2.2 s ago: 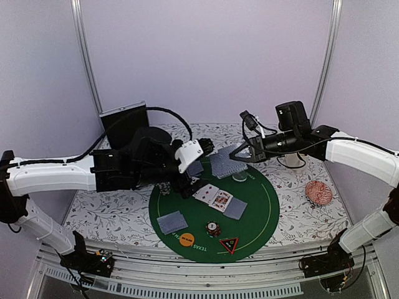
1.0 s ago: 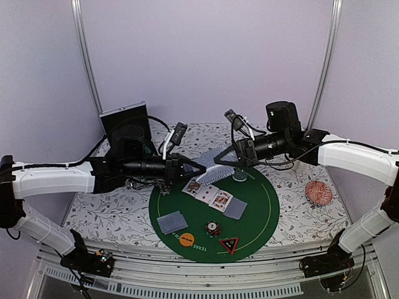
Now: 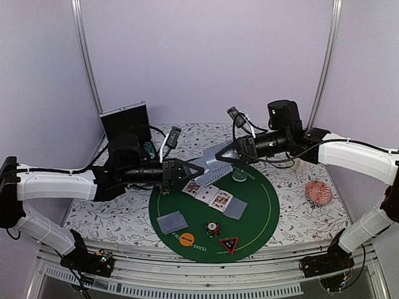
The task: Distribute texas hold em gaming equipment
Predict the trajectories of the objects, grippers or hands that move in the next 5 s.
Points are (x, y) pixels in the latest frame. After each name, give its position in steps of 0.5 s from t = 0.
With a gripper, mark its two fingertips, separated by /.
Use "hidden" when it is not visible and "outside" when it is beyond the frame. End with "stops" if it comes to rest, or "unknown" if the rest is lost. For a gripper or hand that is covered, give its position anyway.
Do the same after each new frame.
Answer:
blue-backed card deck: (210, 169) (201, 166) (187, 164) (184, 165) (183, 164) (183, 164) (184, 164) (184, 164) (183, 164) (183, 163) (180, 162)
blue-backed playing card: (220, 153) (231, 151) (253, 189) (250, 206) (247, 213) (248, 215) (248, 215) (251, 217) stops
robot's left gripper: (202, 171)/(203, 171) (193, 169)/(194, 169) (180, 166)/(180, 166) (177, 167)/(178, 167) (176, 166)/(177, 166) (176, 166)/(177, 166) (177, 166)/(178, 166) (177, 167)/(178, 167) (177, 166)/(177, 166) (176, 165)/(177, 165) (173, 162)/(174, 162)
robot's right gripper: (217, 157)/(217, 156) (229, 152)/(229, 152) (251, 188)/(252, 188) (249, 214)/(250, 213) (247, 214)/(248, 214) (245, 214)/(246, 214) (249, 215)/(249, 214) (248, 219)/(250, 218) (245, 215)/(255, 209) (247, 201)/(261, 191) (259, 218)/(271, 217)

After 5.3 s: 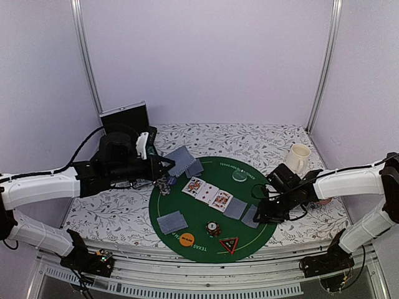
blue-backed card deck: (179, 161) (178, 160) (191, 168) (202, 175) (246, 170) (279, 178) (282, 180) (278, 174) stops
robot's left gripper: (172, 163)/(173, 163) (171, 162)/(172, 162) (179, 165)/(180, 165) (195, 177)/(195, 177) (187, 159)/(201, 172) (175, 165)/(194, 174) (173, 165)/(193, 174) (172, 164)/(192, 173) (171, 163)/(191, 173) (142, 147)/(165, 150) (82, 153)/(106, 148)
robot's right gripper: (254, 220)/(263, 221) (250, 217)/(257, 219) (228, 178)/(237, 177) (206, 172)/(208, 168) (233, 162)/(234, 162) (289, 184)/(290, 185) (286, 176)/(287, 177) (280, 170)/(284, 174) (280, 168)/(290, 176) (284, 139)/(302, 146) (304, 145)/(325, 145)

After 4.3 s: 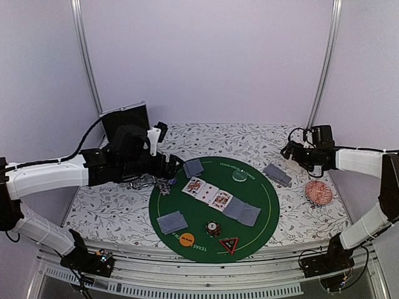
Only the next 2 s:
robot's left gripper: (159, 156)/(182, 162) (91, 145)/(115, 139) (81, 162)/(104, 158) (84, 155)/(106, 153) (87, 154)/(109, 153)
robot's right gripper: (281, 152)/(298, 161) (299, 133)/(319, 133) (305, 158)/(326, 157) (299, 152)/(320, 150) (300, 153)/(320, 151)

